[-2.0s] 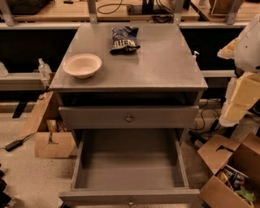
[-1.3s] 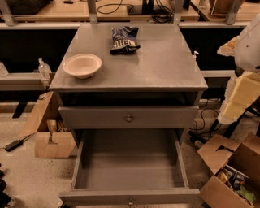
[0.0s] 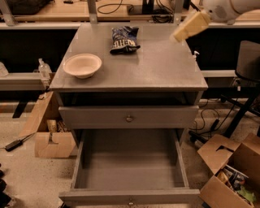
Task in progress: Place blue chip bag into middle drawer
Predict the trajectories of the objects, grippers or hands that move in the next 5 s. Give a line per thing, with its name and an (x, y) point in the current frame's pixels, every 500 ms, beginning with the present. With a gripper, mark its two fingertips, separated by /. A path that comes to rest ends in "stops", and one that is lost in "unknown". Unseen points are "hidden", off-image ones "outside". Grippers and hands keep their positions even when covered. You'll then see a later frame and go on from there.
robot gripper with yellow fingers: (173, 39)/(191, 9) (169, 35)/(188, 8) (165, 35)/(182, 9) (152, 35)/(168, 13) (138, 36)/(153, 17) (128, 38)/(142, 22) (123, 38)/(137, 23) (119, 37)/(133, 23) (109, 33)/(125, 24) (103, 31)/(120, 24) (102, 32)/(120, 27)

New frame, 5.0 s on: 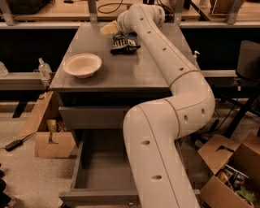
blue chip bag: (125, 40) (125, 40) (125, 40) (125, 40) (125, 40) (125, 40) (125, 40) (125, 40) (125, 40) (126, 36) (126, 31)
robot gripper with yellow fingers: (102, 32)/(120, 27) (104, 35)/(125, 31) (105, 41)/(128, 37) (109, 44)/(130, 40) (113, 47)/(131, 42) (116, 46)/(123, 43) (116, 46)/(123, 43) (116, 46)/(123, 43) (116, 46)/(123, 43) (118, 41)/(124, 40) (120, 34)/(126, 34)

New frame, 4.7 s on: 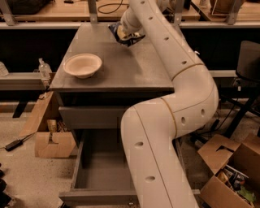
blue chip bag: (126, 33) (126, 31) (131, 29) (137, 29) (142, 28) (154, 22) (165, 33) (172, 50) (173, 60) (171, 78) (172, 114)
robot gripper with yellow fingers: (120, 36)/(126, 36) (120, 33)/(126, 33) (125, 32)/(131, 32) (130, 30)/(137, 30) (134, 28)/(141, 28) (145, 20)/(153, 20) (156, 29)/(164, 31) (163, 46)/(172, 49) (164, 56)/(172, 58) (164, 75)/(172, 78) (168, 111)/(173, 115)

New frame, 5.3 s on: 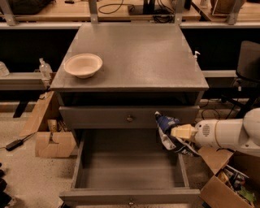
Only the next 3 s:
blue chip bag: (175, 135) (170, 141) (166, 147) (162, 152) (161, 154) (156, 154) (142, 153)
robot gripper with yellow fingers: (171, 132)/(175, 137) (167, 138)/(171, 142) (162, 143)/(166, 147) (158, 148)/(162, 152) (157, 150)/(161, 154) (155, 150)/(163, 155) (149, 149)/(168, 158)

